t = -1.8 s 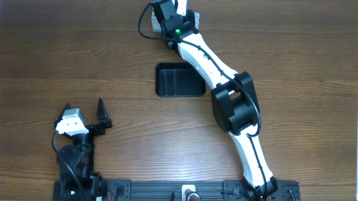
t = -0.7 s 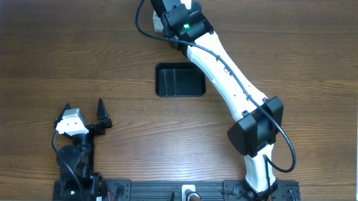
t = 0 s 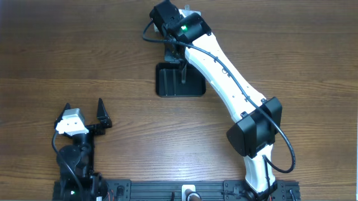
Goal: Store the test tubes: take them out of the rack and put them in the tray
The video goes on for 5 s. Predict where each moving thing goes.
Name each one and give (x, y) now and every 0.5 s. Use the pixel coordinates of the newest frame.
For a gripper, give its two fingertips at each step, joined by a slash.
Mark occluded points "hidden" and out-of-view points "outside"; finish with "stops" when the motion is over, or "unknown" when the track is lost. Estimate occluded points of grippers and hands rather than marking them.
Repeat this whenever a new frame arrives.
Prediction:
clear test tube: (184, 71) (186, 79) (187, 80) (187, 81) (186, 82) (186, 82) (187, 82) (193, 83) stops
robot's right gripper: (184, 57)/(185, 57) (187, 64)/(188, 64) (189, 66)/(190, 66) (187, 67)/(188, 67) (189, 69)/(189, 69) (188, 69)/(190, 69) (188, 71)/(192, 71) (184, 61)/(193, 62) (180, 26)/(196, 26) outside (176, 5)/(201, 2)

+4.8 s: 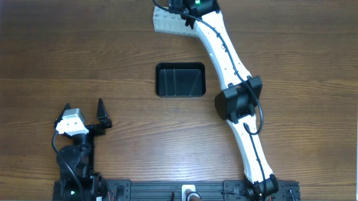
robot's right gripper: outside (175, 3)/outside (176, 10)/(198, 6) (182, 9)/(192, 7) (187, 8)/(190, 7) (188, 8)/(189, 7) (188, 8)/(189, 7) outside outside (187, 29)/(188, 29) (186, 51)/(188, 51)

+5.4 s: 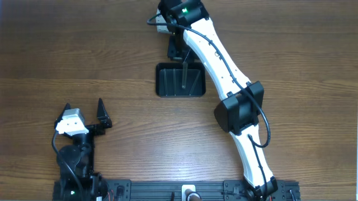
clear test tube: (185, 75) (186, 79) (189, 80) (188, 81) (187, 82) (187, 82) (188, 82) (189, 82) stops
robot's right gripper: (185, 61)/(187, 61) (188, 65)/(189, 65) (190, 68)/(191, 69) (190, 68)/(191, 68) (189, 68)/(191, 69) (189, 70)/(191, 70) (188, 70)/(192, 70) (186, 70)/(194, 71) (184, 73)/(200, 75) (178, 56)/(205, 57) (181, 38)/(212, 34)

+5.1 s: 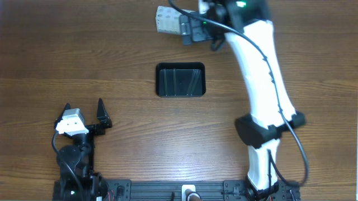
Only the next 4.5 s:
robot's right gripper: (188, 33)/(221, 28) (235, 64)/(274, 60) (239, 66)/(275, 64) (242, 52)/(278, 51) (246, 73)/(279, 74) (254, 93)/(285, 96) (254, 101)/(285, 104) stops

